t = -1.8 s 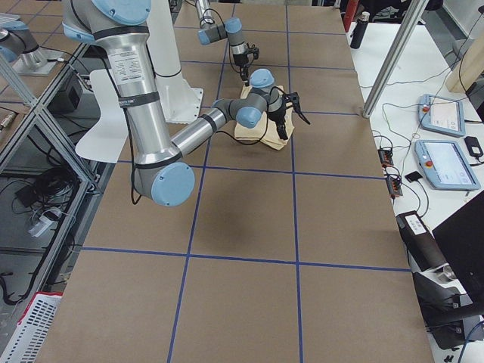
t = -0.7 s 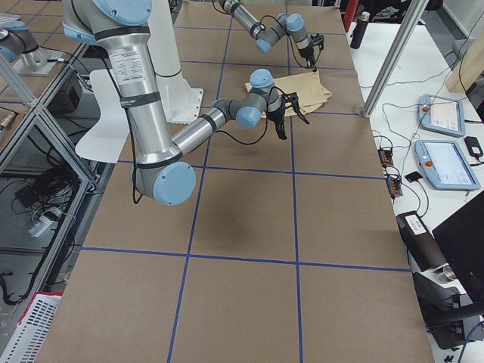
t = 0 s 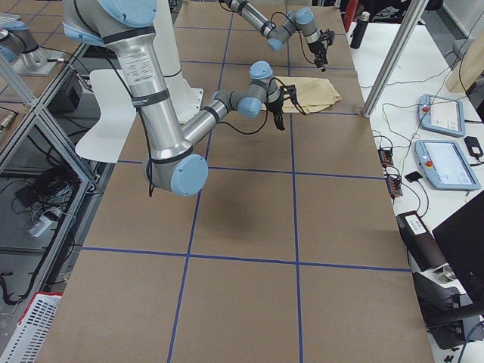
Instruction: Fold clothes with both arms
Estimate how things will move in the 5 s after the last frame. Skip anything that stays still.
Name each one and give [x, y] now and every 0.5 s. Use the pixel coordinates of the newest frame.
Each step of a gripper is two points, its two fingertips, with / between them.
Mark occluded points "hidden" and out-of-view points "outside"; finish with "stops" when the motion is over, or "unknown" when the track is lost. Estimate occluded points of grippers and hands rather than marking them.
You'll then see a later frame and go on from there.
pale yellow shirt: [296, 95] [296, 95] [296, 95] [296, 95] [296, 95] [296, 95] [295, 96] [291, 99] [285, 104] [278, 108] [278, 108]
robot's left gripper: [326, 66]/[324, 71] [316, 56]/[311, 65] [313, 55]/[308, 63] stops
robot's right gripper: [281, 115]/[283, 130] [285, 98]/[284, 112] [282, 100]/[280, 110] [280, 107]/[279, 114] [279, 108]/[278, 114] [279, 109]/[278, 113] [278, 111]/[277, 113] [276, 111]/[275, 111] [259, 120]/[259, 120] [256, 116]/[255, 121] [264, 105]/[263, 115]

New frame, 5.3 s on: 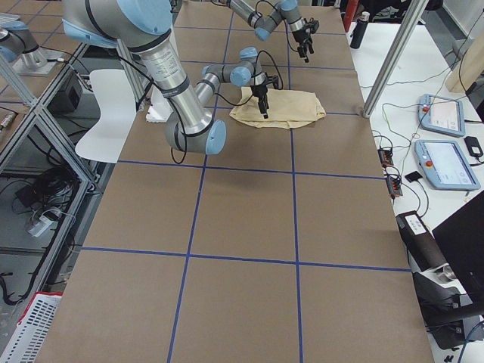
robot's right gripper: [267, 109]/[266, 118] [267, 115]/[267, 122] [267, 114]/[267, 122] [268, 115]/[268, 122] [269, 117]/[269, 124] [270, 121]/[271, 127] [268, 132]/[269, 138] [267, 129]/[269, 136] [284, 115]/[286, 124] [298, 118]/[300, 125] [311, 126]/[315, 132]

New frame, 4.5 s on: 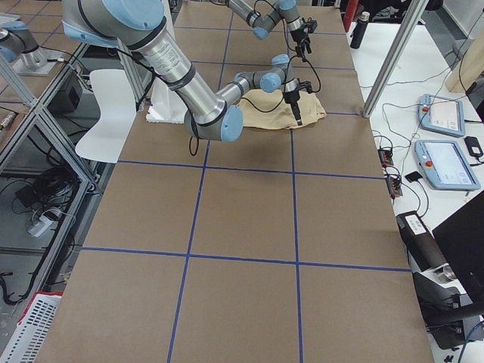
robot's left gripper: [309, 54]/[305, 63] [309, 55]/[304, 63] [308, 55]/[303, 63] [298, 58]/[294, 64] [270, 71]/[267, 75] [253, 81]/[252, 86] [249, 86]/[249, 90] [245, 88]/[245, 92] [244, 89]/[244, 93] stops
robot's right gripper: [298, 118]/[300, 125] [311, 126]/[314, 132] [319, 133]/[324, 139] [295, 115]/[299, 125] [263, 107]/[263, 120] [252, 108]/[251, 121] [250, 109]/[249, 122] stops

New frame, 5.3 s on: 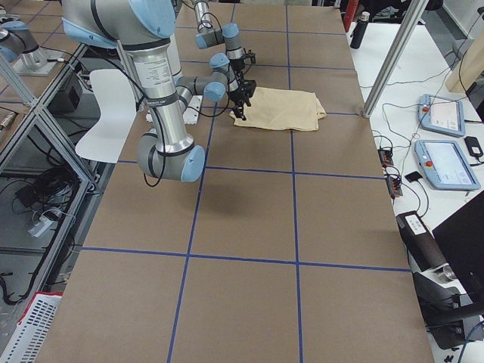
pale yellow shirt: [277, 110] [277, 110] [277, 110] [278, 109] [279, 109] [272, 108] [252, 105] [247, 107] [247, 110] [250, 110] [253, 110]
robot's left gripper: [243, 92]/[243, 92] [243, 92]/[243, 92] [243, 92]/[243, 92] [243, 92]/[243, 92] [243, 92]/[243, 92] [243, 91]/[243, 91] [224, 78]/[224, 78] [212, 68]/[212, 68] [226, 81]/[226, 81] [252, 81]/[252, 81] [262, 84]/[262, 84]
robot's right gripper: [249, 107]/[245, 120] [245, 108]/[239, 119] [242, 109]/[236, 119] [240, 110]/[235, 119] [239, 112]/[238, 113] [241, 106]/[240, 107] [218, 90]/[218, 91] [207, 85]/[207, 86] [234, 101]/[234, 102] [256, 109]/[255, 110] [266, 113]/[266, 113]

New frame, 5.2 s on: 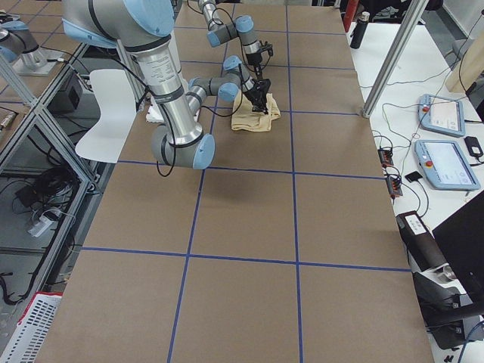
robot's left gripper: [262, 85]/[262, 85] [264, 88]/[264, 90] [265, 84]/[265, 91] [274, 72]/[270, 79] [275, 69]/[271, 76] [275, 69]/[271, 76] [275, 69]/[271, 76] [275, 69]/[271, 76] [274, 64]/[270, 70] [279, 57]/[273, 64] [281, 41]/[276, 47]
robot's right gripper: [267, 113]/[267, 114] [271, 112]/[270, 115] [272, 105]/[270, 117] [263, 99]/[261, 111] [268, 101]/[266, 112] [289, 101]/[288, 112] [292, 100]/[292, 110] [292, 99]/[292, 110] [282, 119]/[285, 133] [264, 178]/[273, 196] [247, 214]/[255, 237]

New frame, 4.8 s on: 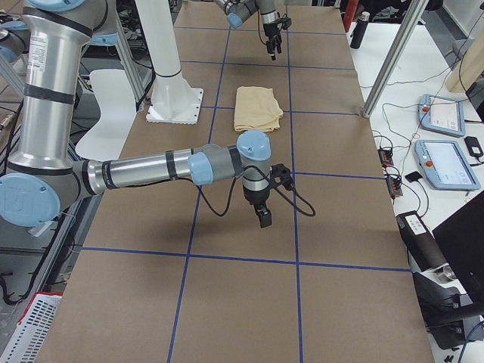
robot's left gripper: [279, 54]/[274, 60] [283, 21]/[277, 27] outside outside stops
robot's right gripper: [253, 204]/[263, 225] [247, 216]/[253, 239] [242, 222]/[247, 247] [240, 222]/[245, 247] [241, 221]/[245, 246] stops

